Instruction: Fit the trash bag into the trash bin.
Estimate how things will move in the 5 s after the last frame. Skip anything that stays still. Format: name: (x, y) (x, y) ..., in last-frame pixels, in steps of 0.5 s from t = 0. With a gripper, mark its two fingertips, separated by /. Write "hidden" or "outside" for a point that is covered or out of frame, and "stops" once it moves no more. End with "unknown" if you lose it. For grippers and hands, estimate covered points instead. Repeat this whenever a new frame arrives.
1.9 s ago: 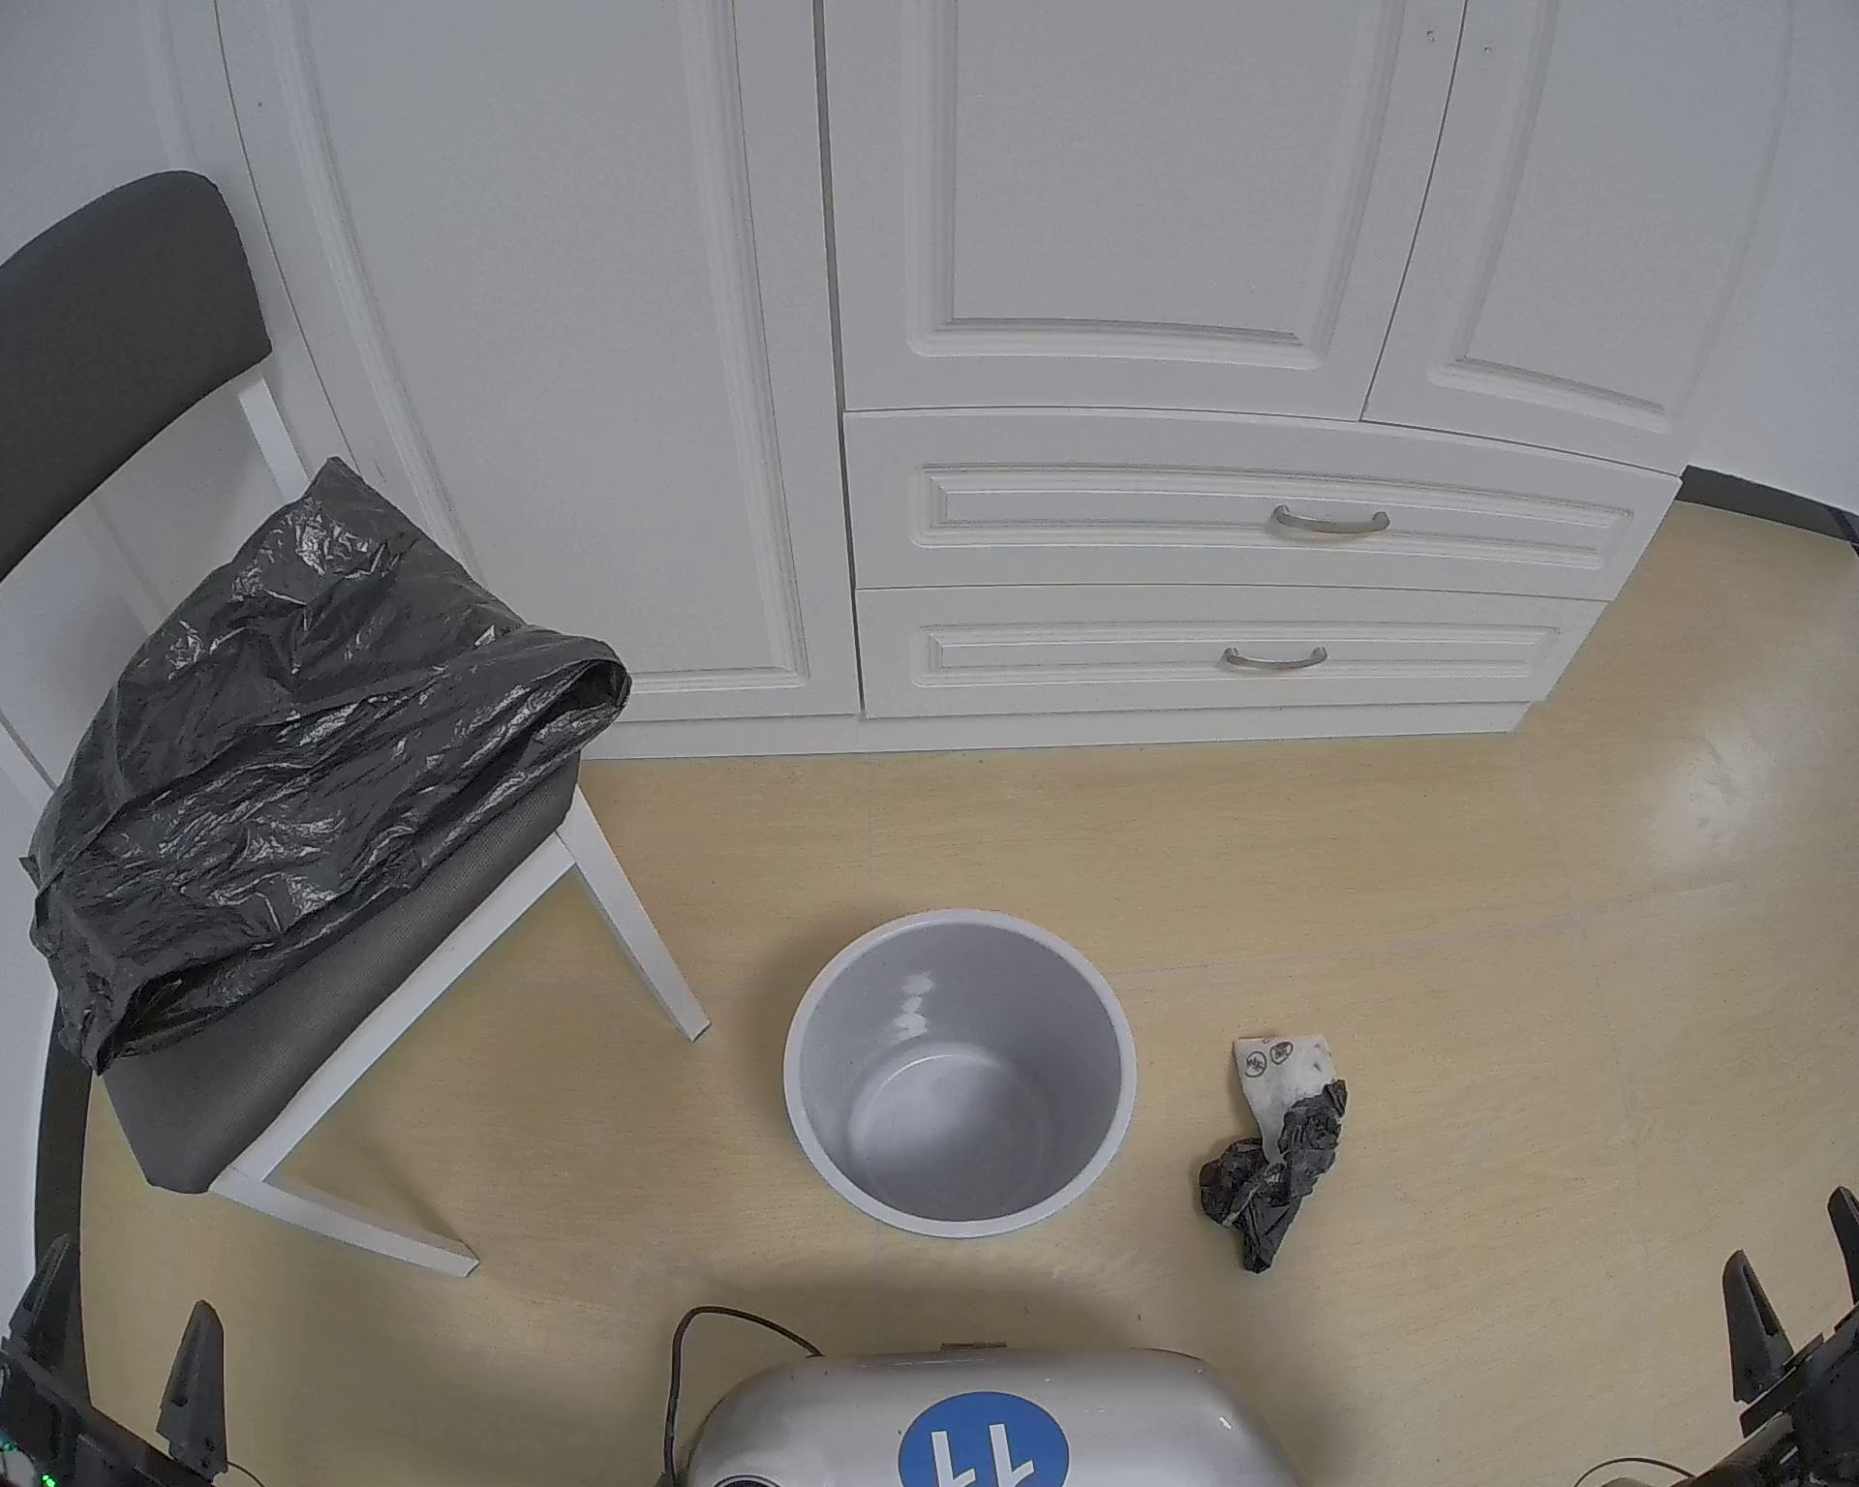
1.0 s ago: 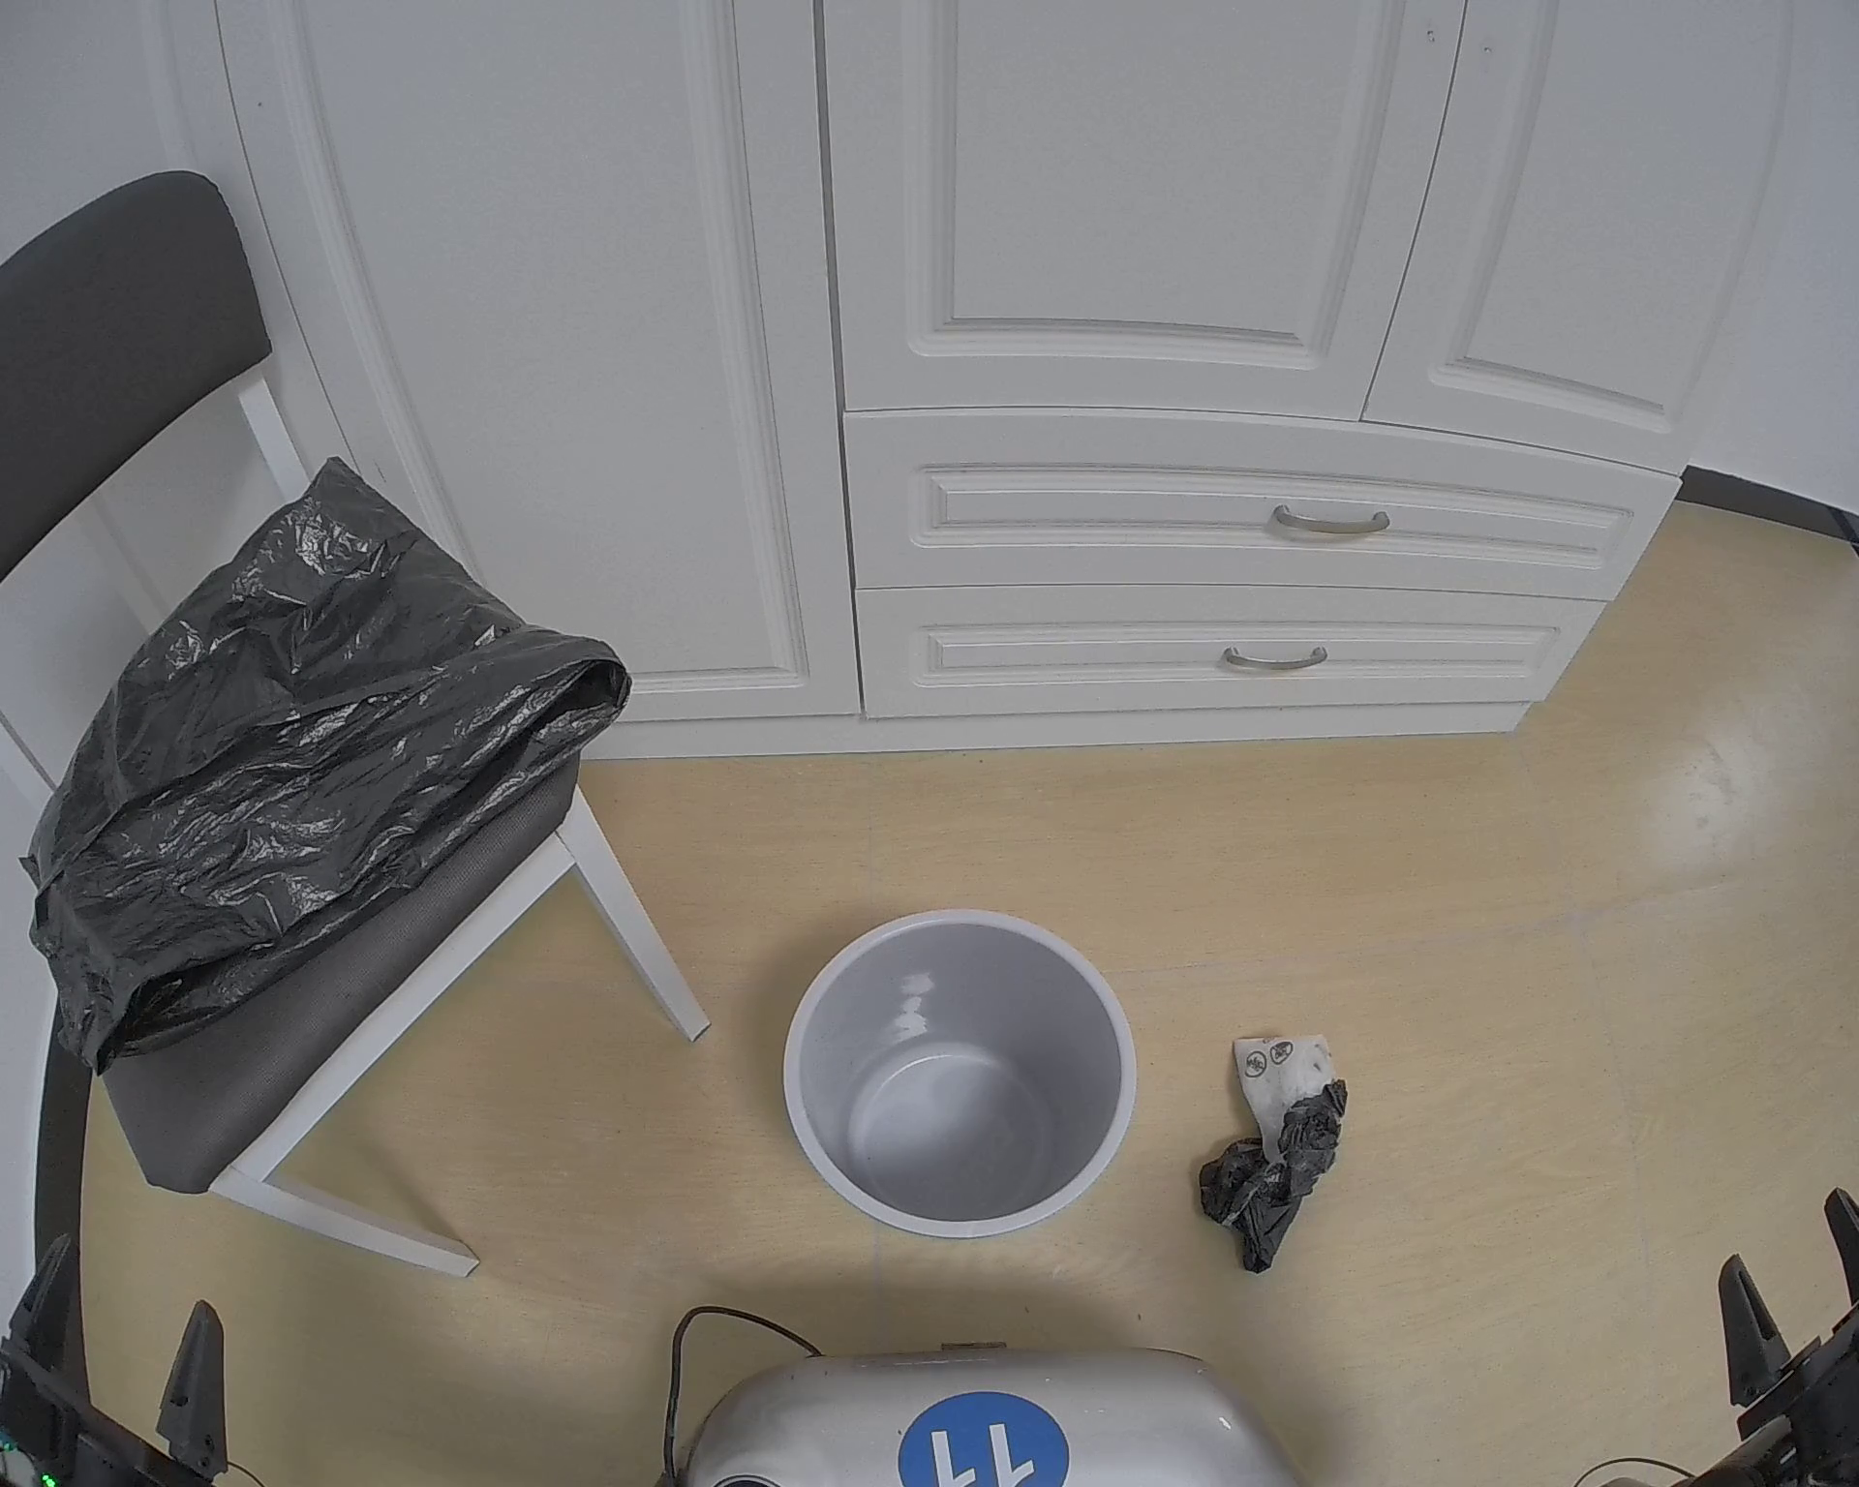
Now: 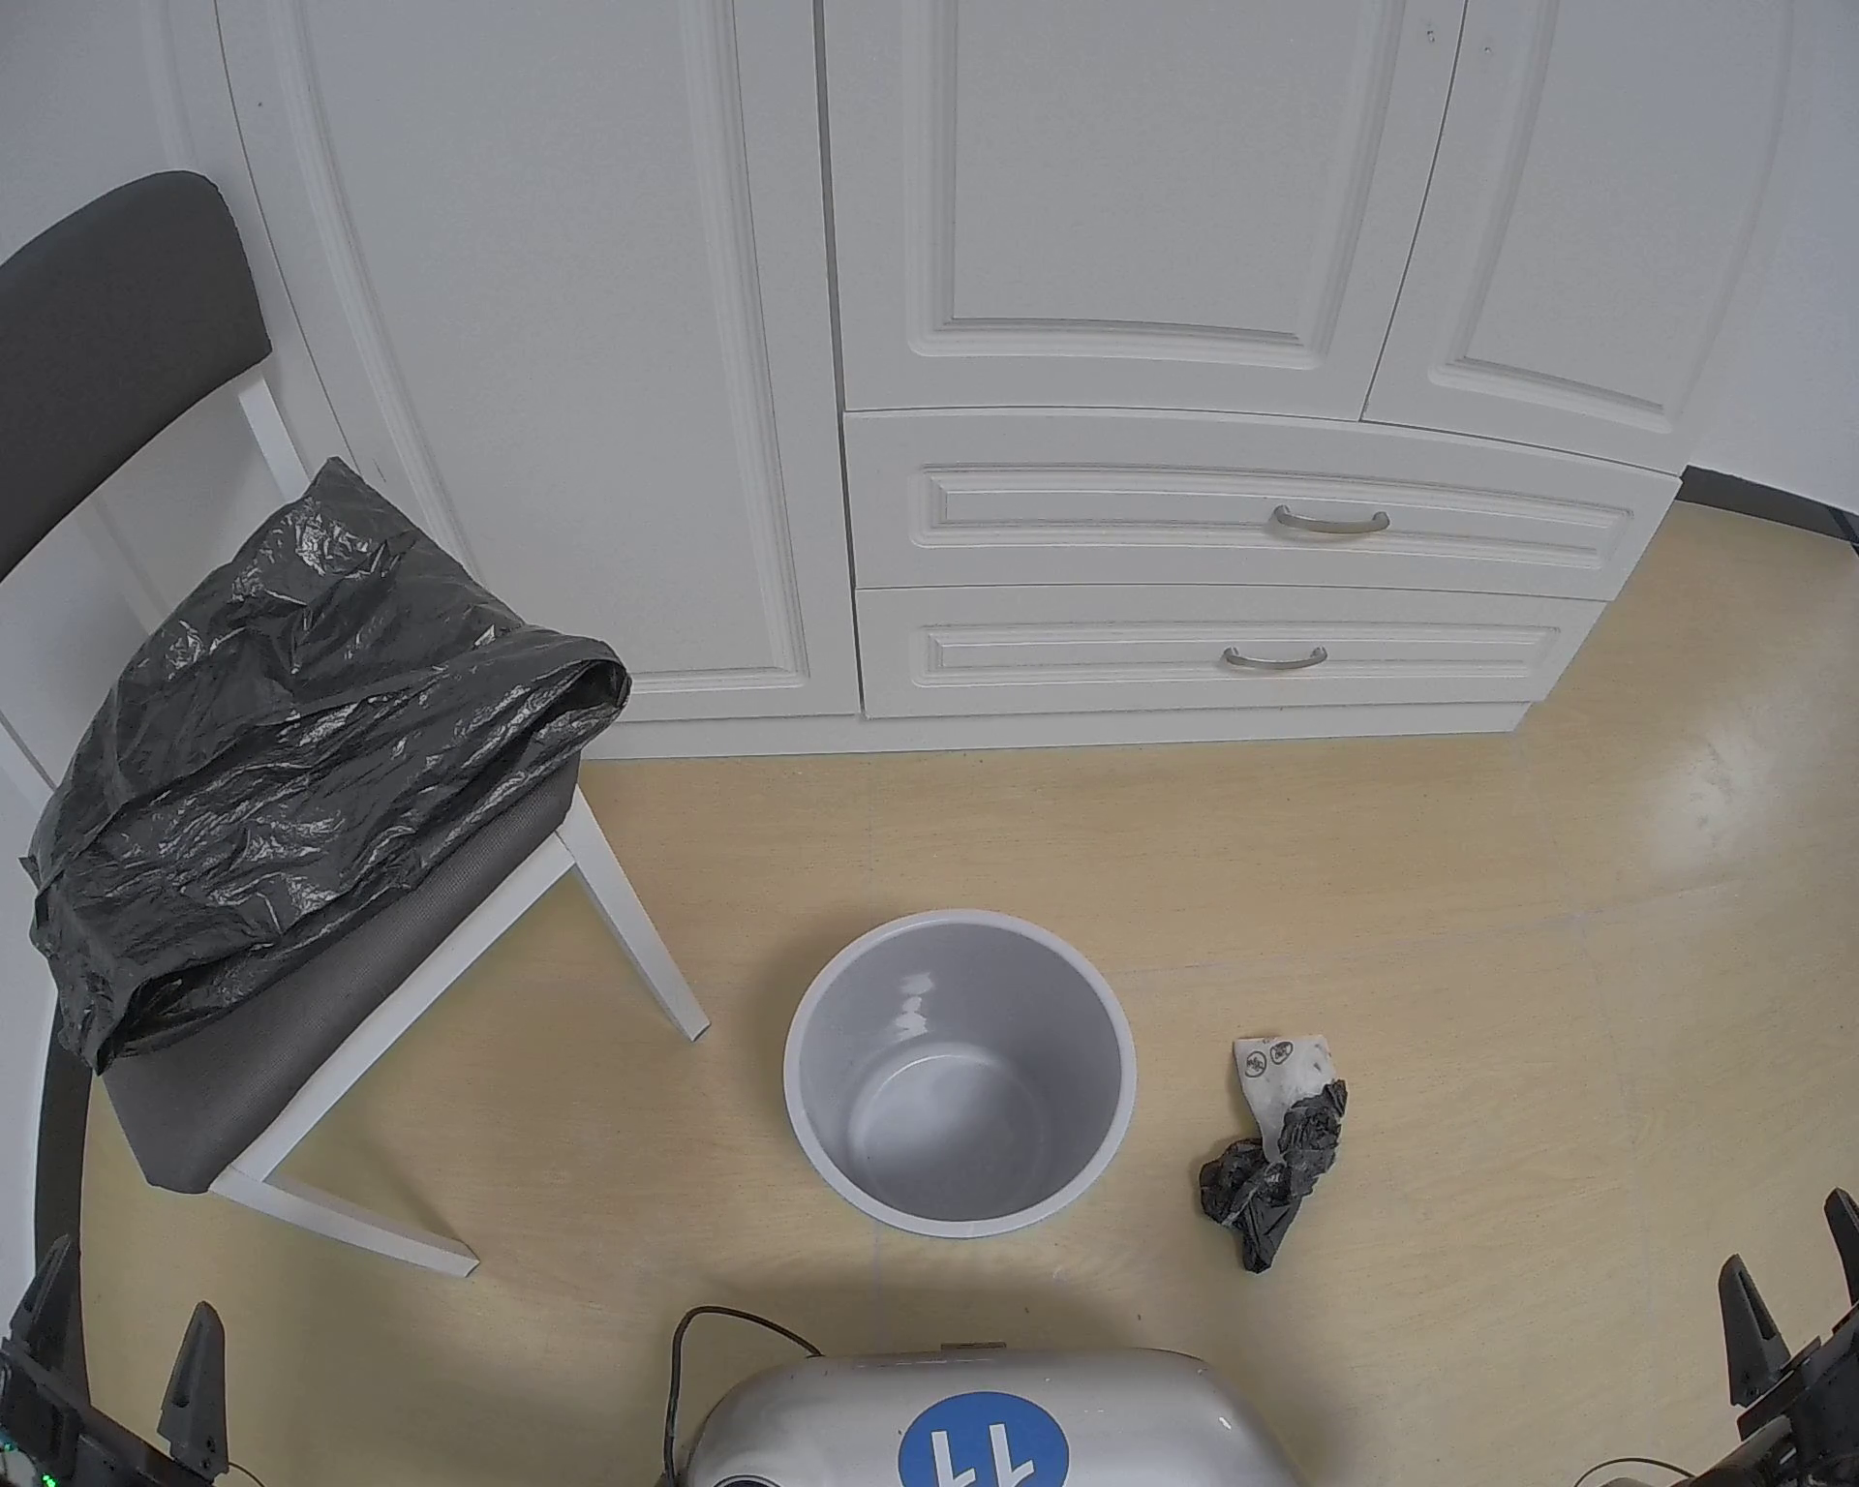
robot's left gripper: (76, 1249)/(209, 1312) (75, 1249)/(209, 1312) (77, 1249)/(211, 1314) (76, 1250)/(209, 1312) (82, 1246)/(223, 1324) outside/(88, 1232) outside/(6, 968) outside/(55, 899) outside/(88, 1034) outside/(116, 1088) (35, 1014)/(155, 1101)
robot's right gripper: (1731, 1264)/(1829, 1201) (1731, 1264)/(1829, 1201) (1731, 1264)/(1829, 1201) (1731, 1264)/(1829, 1201) (1730, 1265)/(1831, 1200) (1753, 1249)/(1850, 1173) outside (1825, 841)/outside (1723, 900)/(1804, 912) (1704, 939)/(1791, 937) (1707, 935)/(1794, 933)

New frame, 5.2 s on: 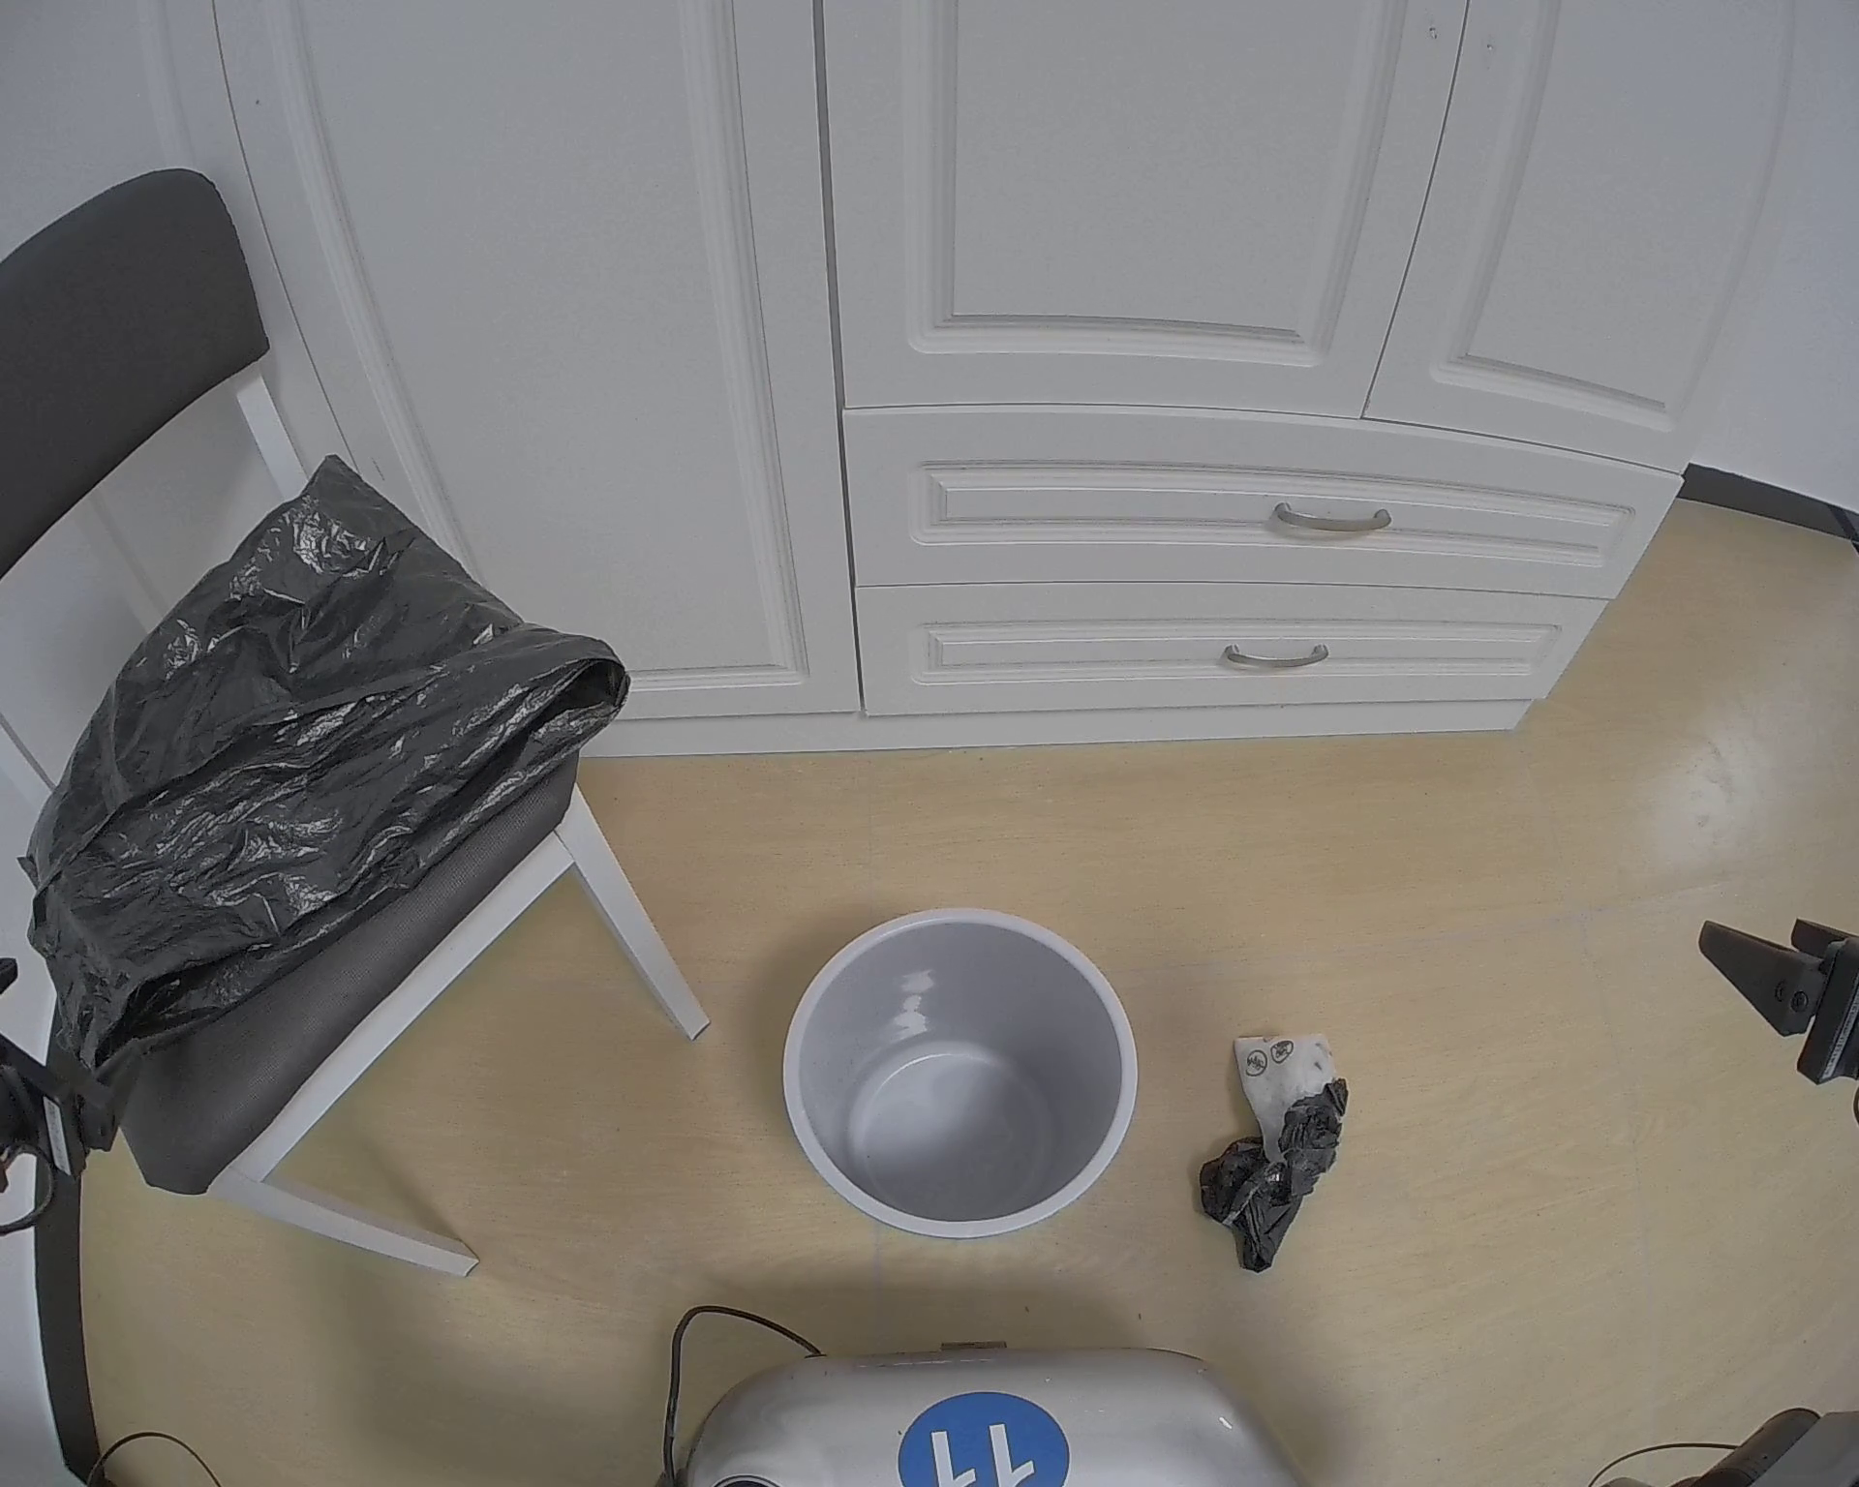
black trash bag: (299, 755) (299, 752) (299, 749) (299, 741) (299, 739) (301, 736) (306, 726) (313, 719) (322, 717) stops
robot's left gripper: (13, 975)/(131, 1052) outside/(103, 1025) (5, 992)/(114, 1047) outside/(78, 987) outside/(78, 986) outside/(63, 923) outside/(47, 873) outside/(34, 790) (16, 853)/(117, 861) (43, 875)/(145, 883) (14, 840)/(116, 844)
robot's right gripper: (1709, 933)/(1796, 931) (1718, 919)/(1803, 918) (1736, 912)/(1819, 908) (1720, 938)/(1805, 921) (1668, 1028)/(1726, 986) (1648, 1048)/(1702, 997) (1660, 1039)/(1713, 987) stops

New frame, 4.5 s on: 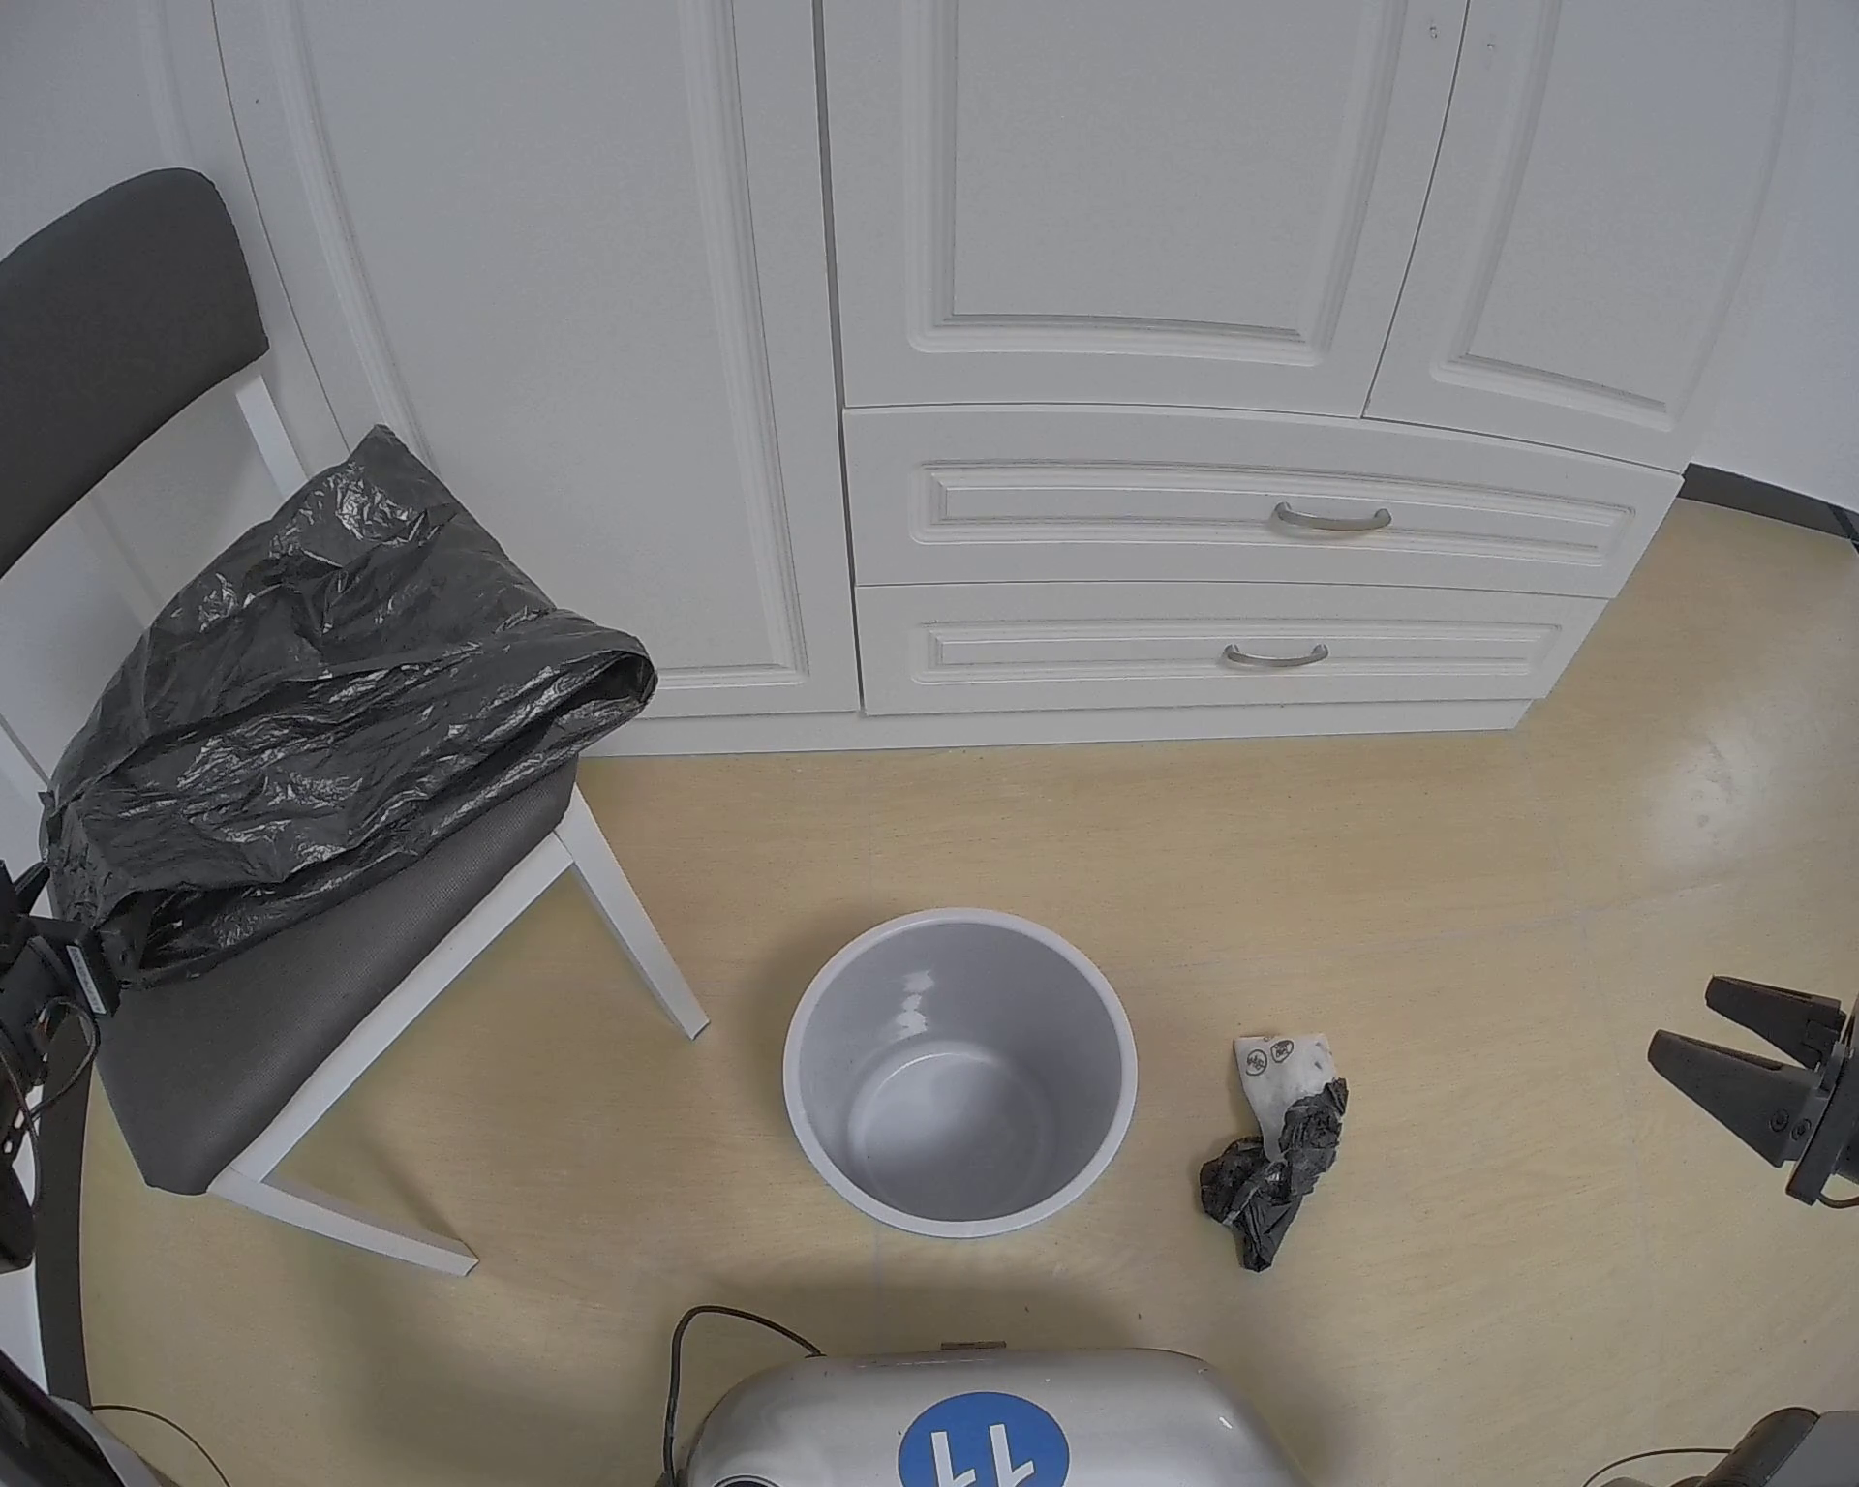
black trash bag: (331, 715) (329, 713) (326, 712) (325, 720) (325, 735) (339, 761) (340, 820) (335, 859) (346, 871) stops
robot's left gripper: (43, 875)/(145, 883) (14, 840)/(116, 844) (33, 846)/(66, 846) (26, 824)/(32, 825) (2, 805)/(8, 806) (22, 759)/(30, 761) outside outside (13, 718)/(22, 720) (28, 727)/(37, 729) (30, 730)/(39, 732)
robot's right gripper: (1660, 1045)/(1712, 991) (1665, 1048)/(1714, 992) (1659, 1100)/(1681, 1038) (1656, 1103)/(1680, 1039) (1658, 1093)/(1677, 1024) (1602, 1081)/(1615, 998) (1389, 1169)/(1438, 1058) (1000, 1270)/(1119, 1135) (673, 1331)/(839, 1239) (591, 1315)/(764, 1268) (585, 1237)/(754, 1225)

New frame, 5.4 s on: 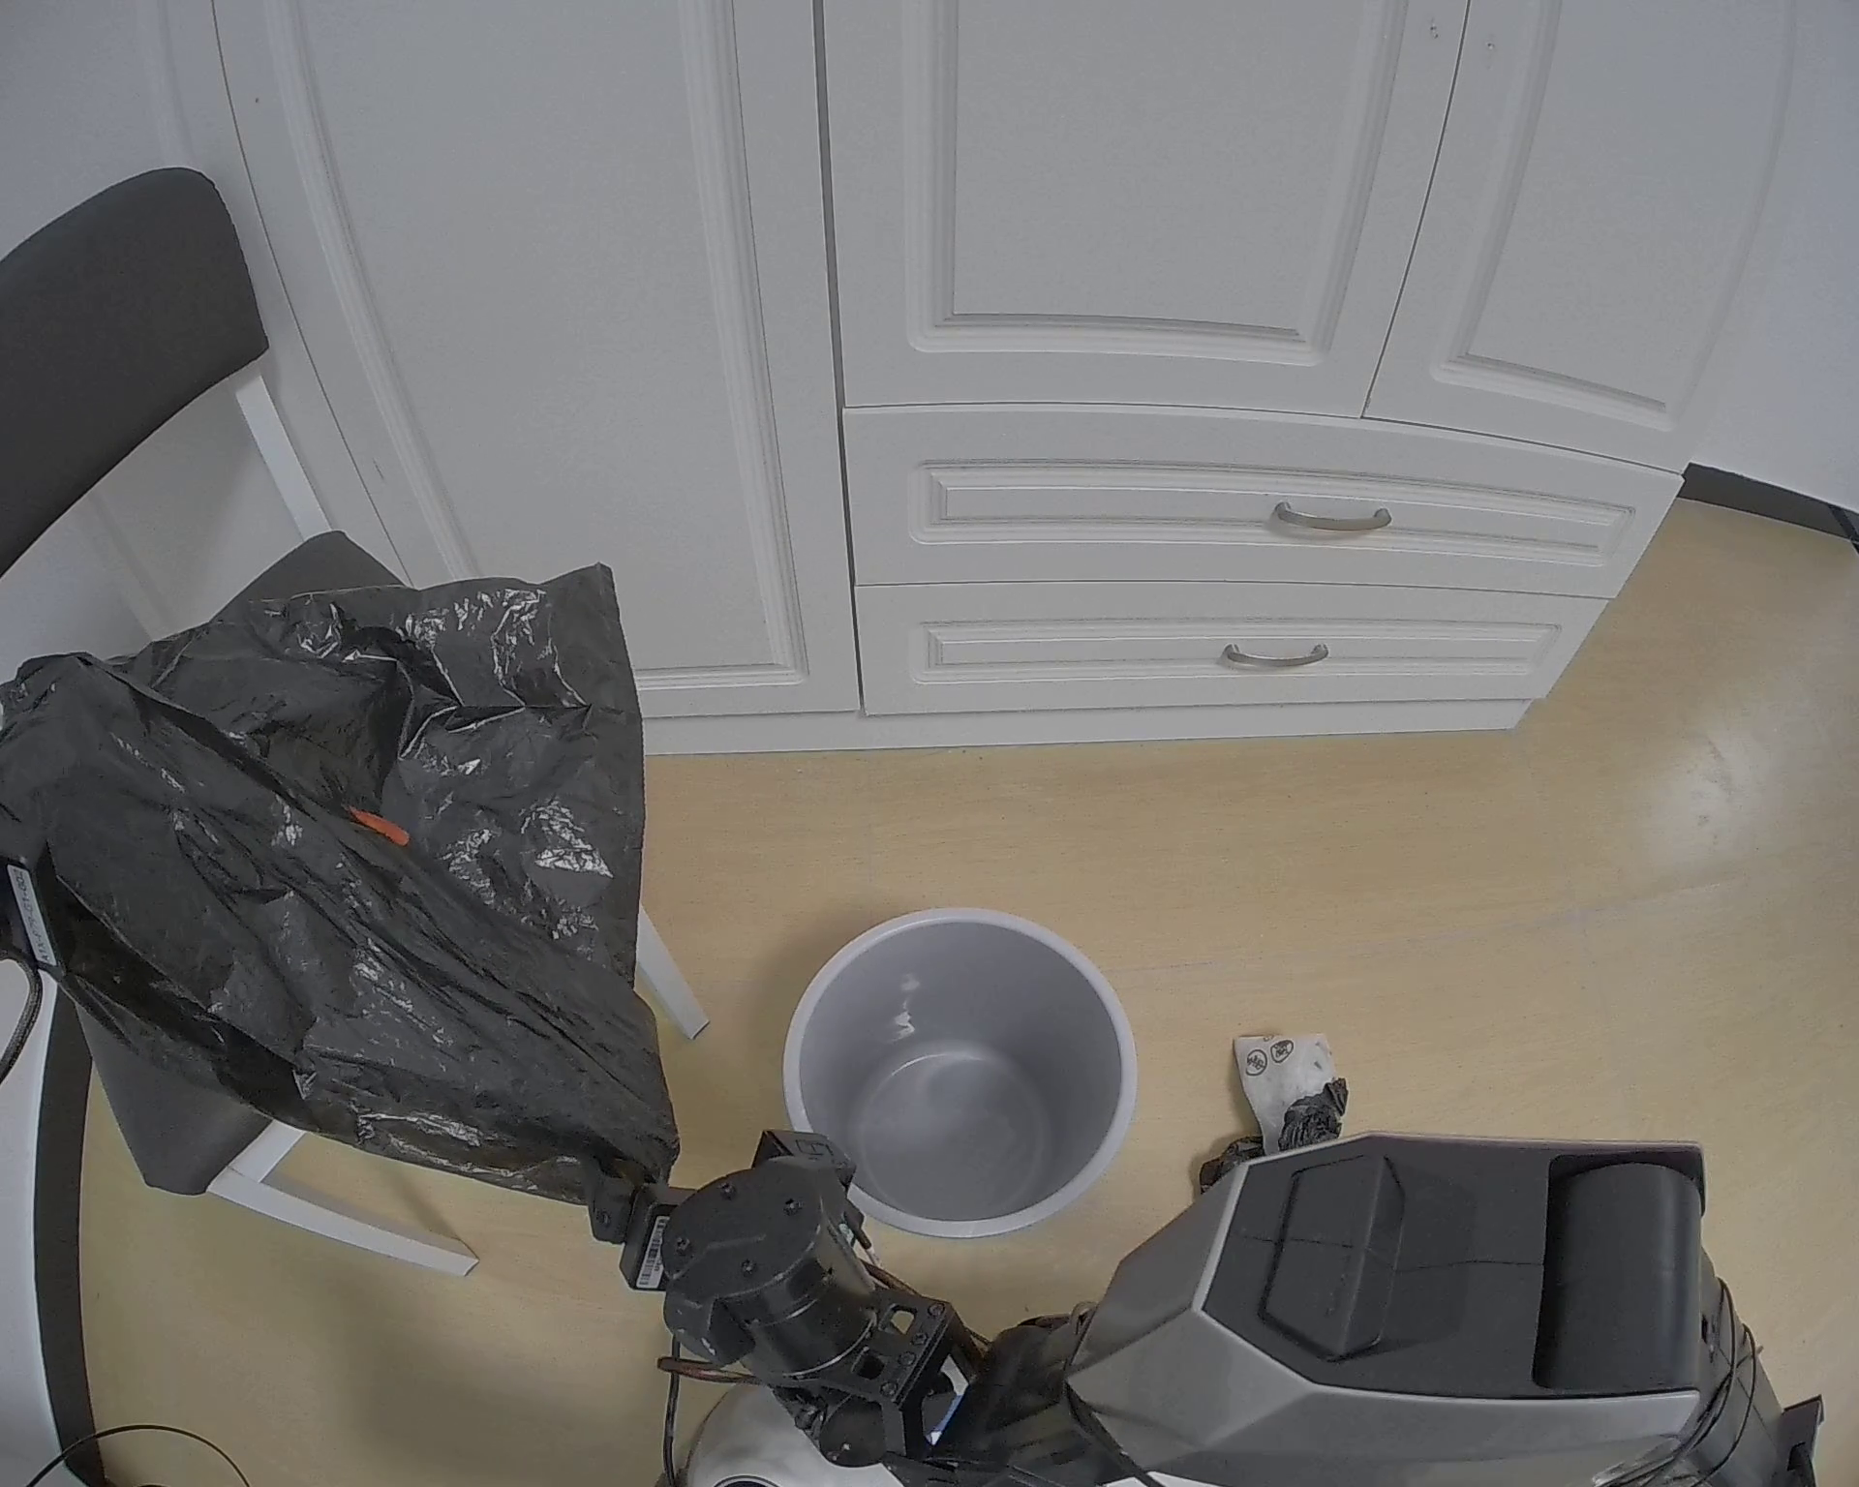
black trash bag: (363, 874) (378, 848) (381, 833) (461, 840) (590, 870) (749, 917) (803, 957) (779, 979) (852, 994) (1077, 945) (1172, 946)
robot's left gripper: (31, 733)/(40, 735) (29, 733)/(38, 735) (26, 732)/(34, 734) (52, 751)/(60, 754) (177, 879)/(186, 886) (299, 879)/(308, 887) (256, 888)/(266, 895) (250, 894)/(260, 901) (296, 884)/(307, 892) (662, 769)/(675, 774) (859, 674)/(871, 674)
robot's right gripper: (594, 1143)/(758, 1162) (654, 985)/(806, 1039) (702, 937)/(835, 993) (793, 905)/(802, 908) (975, 816)/(986, 816) (1211, 817)/(1222, 814) (1205, 922)/(1214, 917) (1147, 972)/(1157, 967) (1242, 962)/(1252, 957) (1484, 913)/(1490, 908) (1520, 696)/(1526, 696)

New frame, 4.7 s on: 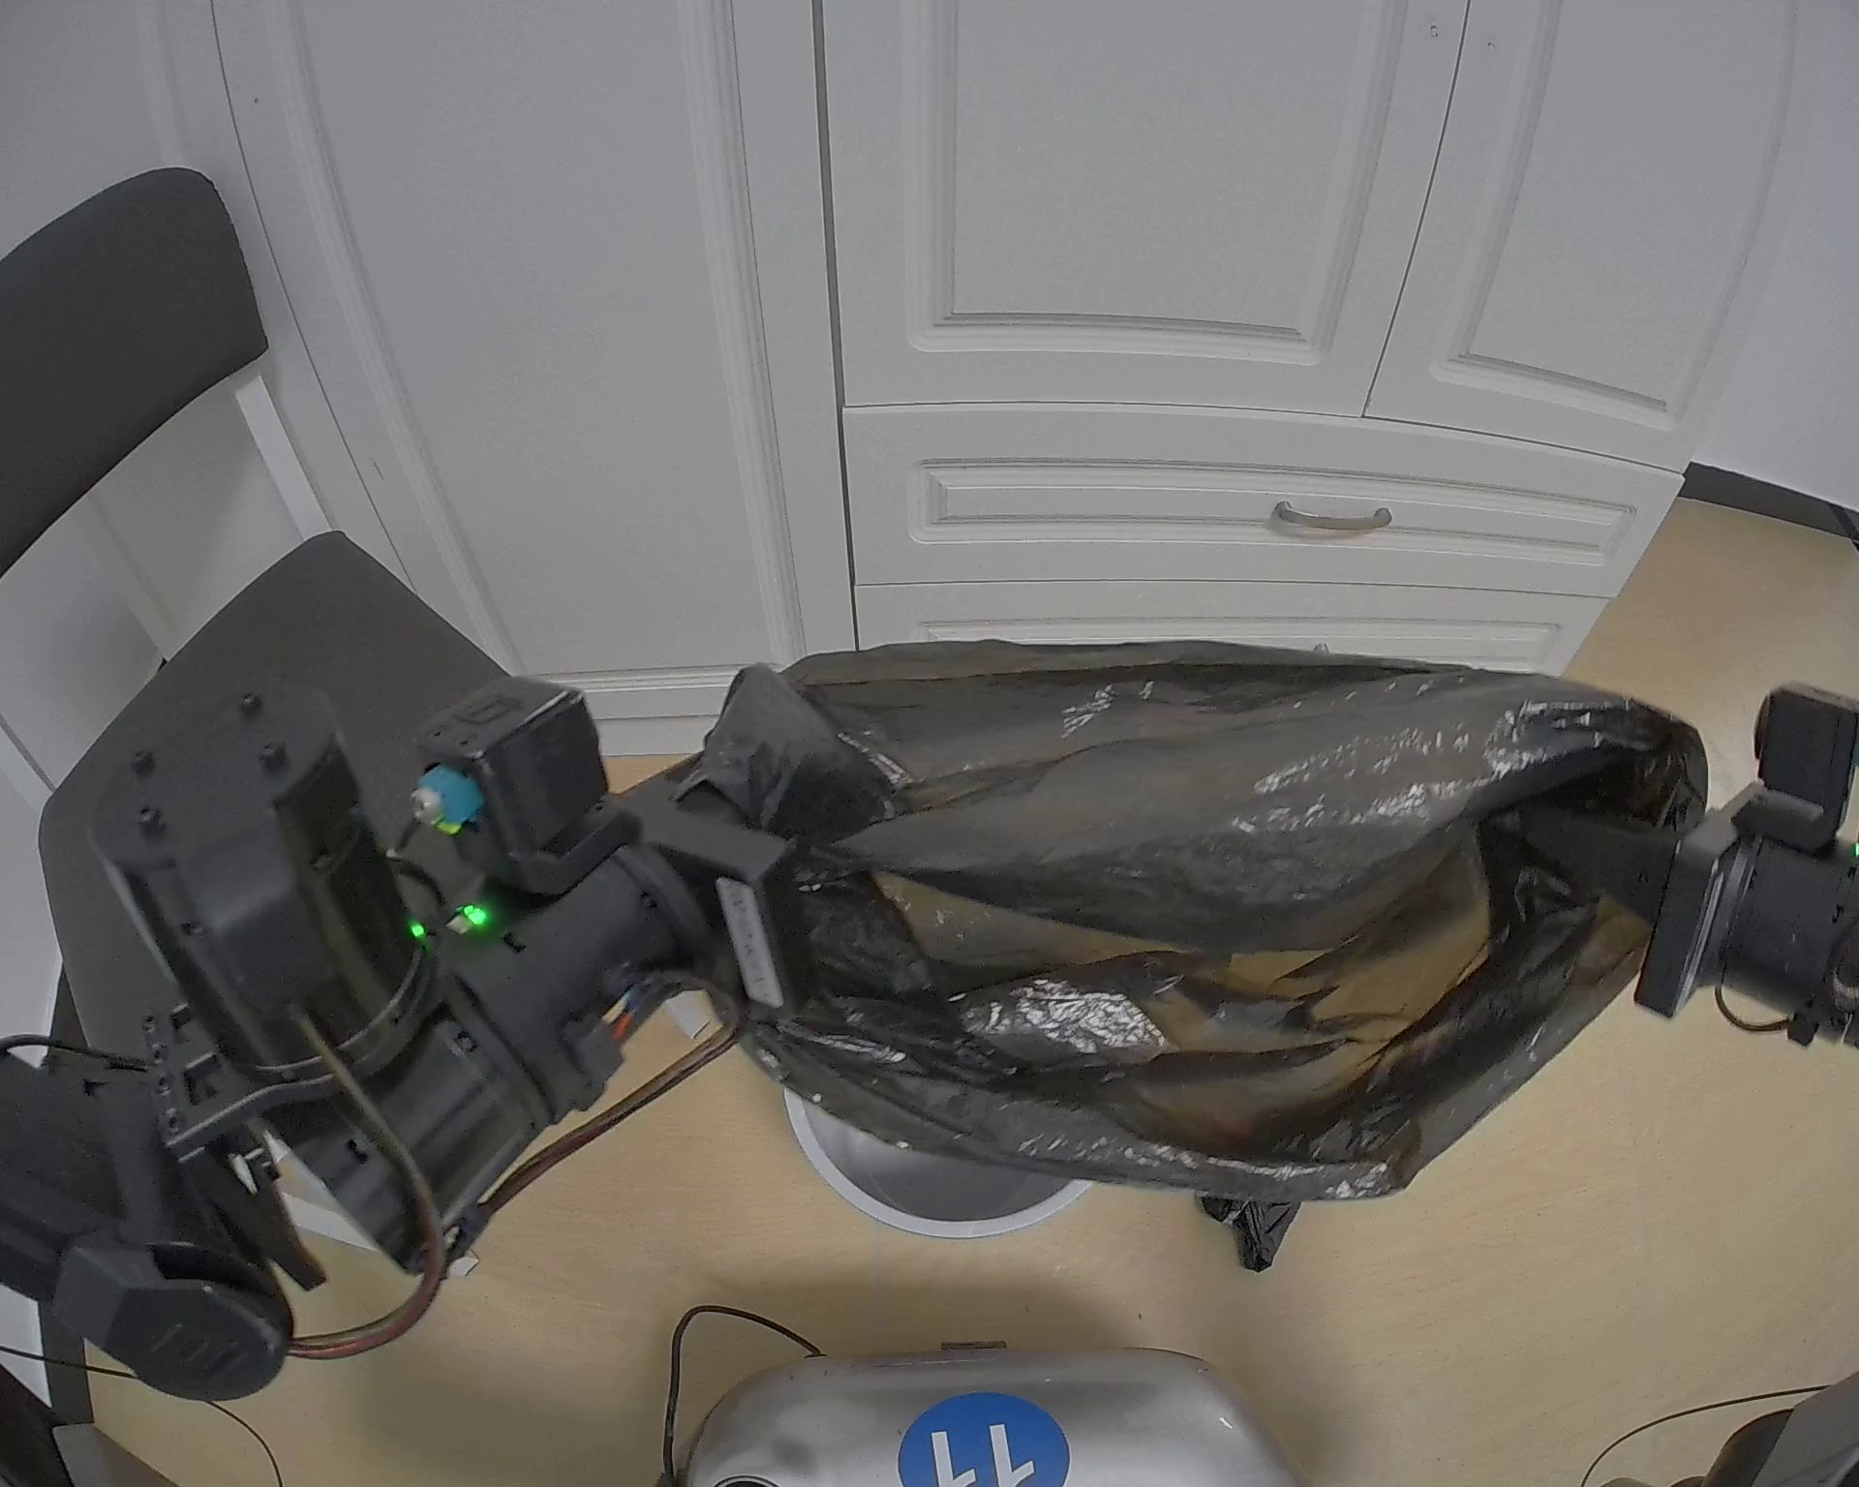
black trash bag: (1191, 909) (1160, 971) (1129, 1033) (1105, 1079) (1110, 1058) (1115, 1038) (1112, 1031) (1094, 1046) (1072, 1052) (1028, 1028) (984, 1018)
robot's left gripper: (789, 737)/(802, 740) (872, 716)/(884, 716) (883, 938)/(893, 940) (840, 1035)/(849, 1037) (806, 1010)/(815, 1013) (777, 993)/(786, 995) (797, 982)/(806, 985) (866, 1022)/(875, 1025) (905, 1044)/(914, 1047) (923, 1057)/(931, 1062) (906, 1047)/(915, 1049)
robot's right gripper: (1530, 817)/(1536, 814) (1497, 725)/(1503, 725) (1406, 993)/(1413, 987) (1391, 1106)/(1397, 1100) (1429, 1077)/(1435, 1071) (1463, 1043)/(1469, 1037) (1463, 1027)/(1468, 1021) (1367, 1025)/(1372, 1018) (1210, 1001)/(1216, 995) (1041, 969)/(1049, 966) (960, 959)/(968, 960)

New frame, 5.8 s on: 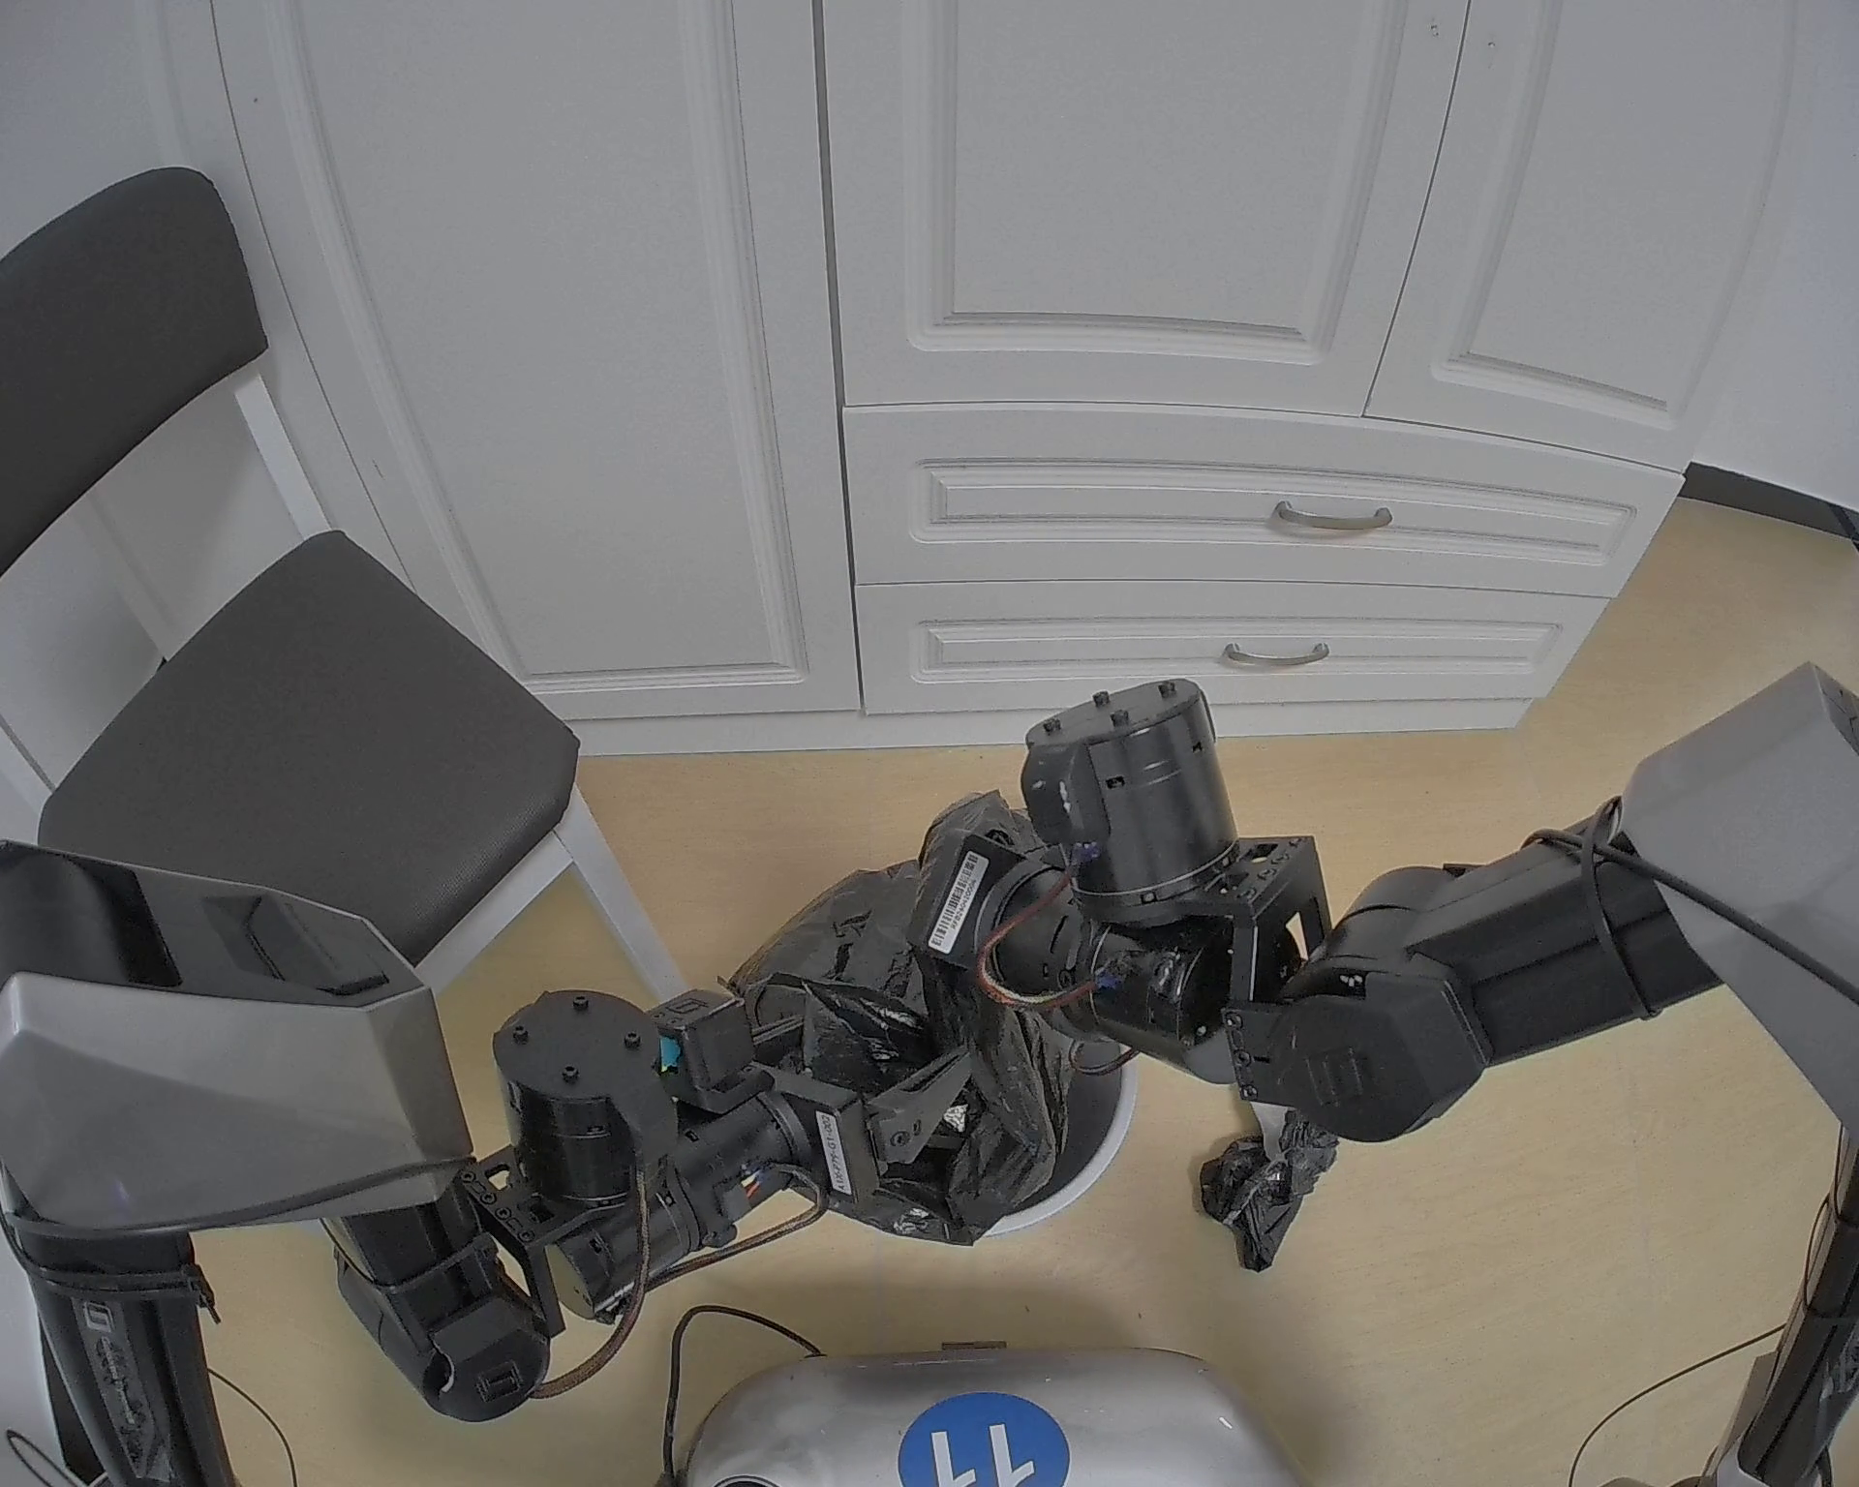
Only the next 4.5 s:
robot's left gripper: (811, 1028)/(957, 1061) (778, 1030)/(924, 1063) (694, 1107)/(843, 1136) (806, 1127)/(958, 1127) (823, 1202)/(969, 1208) (838, 1187)/(981, 1194) (826, 1105)/(963, 1093) (817, 1099)/(952, 1078) (833, 1092)/(972, 1072) (857, 1091)/(997, 1073)
robot's right gripper: (945, 895)/(953, 898) (951, 905)/(960, 909) (956, 914)/(964, 917) (950, 923)/(959, 926) (950, 922)/(959, 925) (951, 922)/(960, 925) (951, 914)/(960, 918) (957, 910)/(966, 913) (947, 896)/(955, 900) (878, 908)/(885, 913)

